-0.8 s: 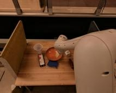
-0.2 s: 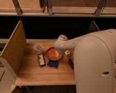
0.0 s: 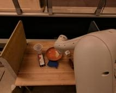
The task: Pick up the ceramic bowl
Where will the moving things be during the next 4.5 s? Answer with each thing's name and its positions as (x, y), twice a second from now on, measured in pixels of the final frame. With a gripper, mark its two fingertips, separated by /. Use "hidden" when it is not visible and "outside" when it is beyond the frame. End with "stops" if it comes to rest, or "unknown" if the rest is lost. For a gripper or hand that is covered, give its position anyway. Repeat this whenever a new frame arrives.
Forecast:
blue sponge: (53, 64) (53, 64) (53, 64) (53, 64) (53, 64) (53, 64) (53, 64) (53, 65) (54, 67) (54, 68)
small bottle with white label: (68, 53) (68, 53) (68, 53) (68, 53) (68, 53) (67, 53) (67, 53) (67, 52) (67, 51) (67, 51)
robot's right gripper: (57, 56)/(66, 50) (57, 56)/(66, 50) (57, 56)/(66, 50) (57, 56)/(66, 49) (59, 57)/(68, 52) (58, 57)/(68, 52) (56, 59)/(66, 55) (56, 60)/(63, 57) (58, 56)/(60, 55) (59, 50)/(60, 50)

